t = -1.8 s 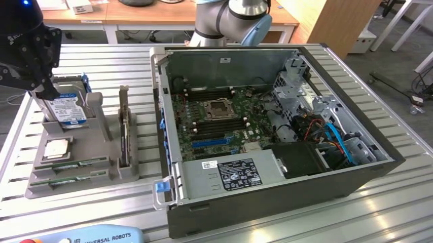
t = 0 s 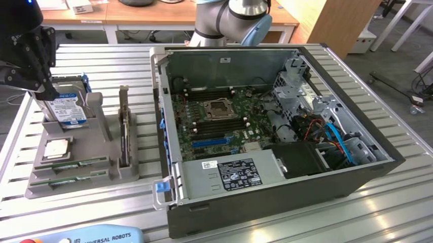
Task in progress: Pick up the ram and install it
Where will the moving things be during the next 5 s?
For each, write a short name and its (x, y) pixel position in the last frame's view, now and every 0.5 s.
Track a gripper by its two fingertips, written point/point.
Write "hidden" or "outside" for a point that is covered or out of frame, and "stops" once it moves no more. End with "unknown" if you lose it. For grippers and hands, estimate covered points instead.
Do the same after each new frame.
gripper: (49, 98)/(49, 98) (49, 98)/(49, 98) (49, 98)/(49, 98) (49, 98)/(49, 98) (49, 99)/(49, 99) (50, 100)/(50, 100) (50, 100)/(50, 100) (52, 97)/(48, 103) (53, 96)/(47, 104) (54, 98)/(49, 106) (55, 99)/(50, 108)

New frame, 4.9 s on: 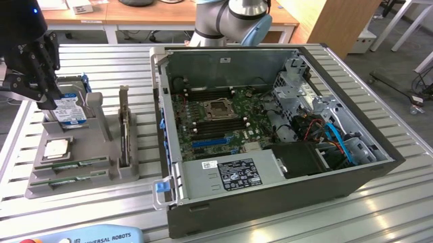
gripper: (55, 99)/(50, 108) (55, 100)/(50, 109) (56, 100)/(51, 109) (56, 102)/(52, 110) (58, 105)/(53, 113) (59, 107)/(55, 116) (61, 110)/(56, 119) (63, 113)/(58, 122) (64, 117)/(60, 125) (66, 120)/(62, 128) (67, 122)/(63, 130)

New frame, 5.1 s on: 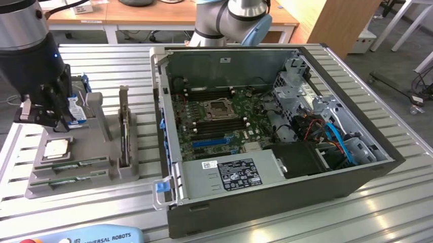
gripper: (67, 122)/(63, 130) (68, 123)/(64, 132) (68, 124)/(64, 132) (69, 126)/(65, 135) (71, 129)/(67, 137) (72, 131)/(68, 139) (72, 131)/(68, 140) (71, 132)/(68, 141) (71, 133)/(68, 142) (70, 135)/(67, 144) (69, 138)/(67, 147)

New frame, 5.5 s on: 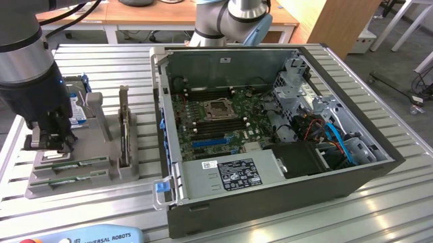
gripper: (69, 142)/(66, 151) (68, 145)/(65, 154) (68, 145)/(65, 154) (68, 143)/(65, 156) (69, 144)/(66, 157) (70, 146)/(67, 159) (70, 147)/(68, 160) stops

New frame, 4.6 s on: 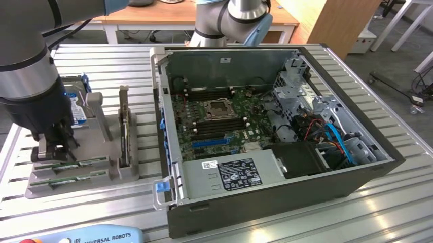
gripper: (71, 149)/(69, 162) (71, 150)/(69, 162) (72, 151)/(70, 163) (73, 152)/(70, 164) (73, 153)/(71, 165) (74, 153)/(71, 166) (74, 154)/(72, 166) (74, 155)/(72, 167) stops

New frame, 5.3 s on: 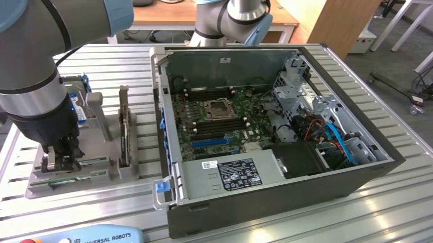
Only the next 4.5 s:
gripper: (76, 158)/(74, 170) (76, 159)/(74, 171) (76, 162)/(73, 174) (75, 164)/(73, 177) (76, 165)/(73, 178) (76, 166)/(74, 179) (77, 168)/(75, 180) (78, 169)/(75, 181) stops

